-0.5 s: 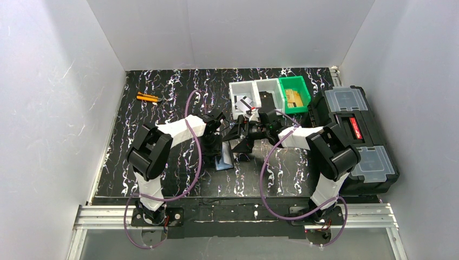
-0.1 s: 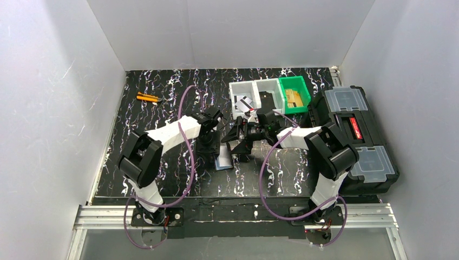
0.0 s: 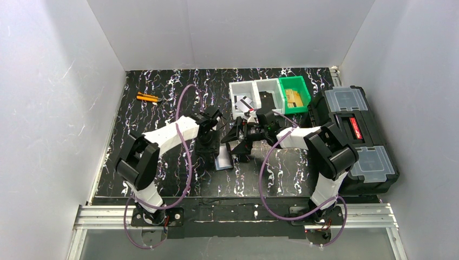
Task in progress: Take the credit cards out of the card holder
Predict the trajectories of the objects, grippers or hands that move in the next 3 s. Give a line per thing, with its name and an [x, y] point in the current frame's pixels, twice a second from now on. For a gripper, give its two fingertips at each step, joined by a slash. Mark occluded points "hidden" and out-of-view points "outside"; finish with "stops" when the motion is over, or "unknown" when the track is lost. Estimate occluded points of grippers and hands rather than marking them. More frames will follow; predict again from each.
left gripper: [212, 155]/[214, 154] [211, 154]/[212, 152] [209, 153]/[210, 151] [207, 151]/[209, 150] [211, 139]/[209, 125] [215, 123]/[208, 95] [215, 121]/[208, 93]
right gripper: [229, 152]/[220, 141] [225, 153]/[217, 142] [221, 155]/[213, 143] [217, 155]/[210, 143] [227, 140]/[219, 129] [245, 126]/[234, 117] [252, 124]/[242, 115]

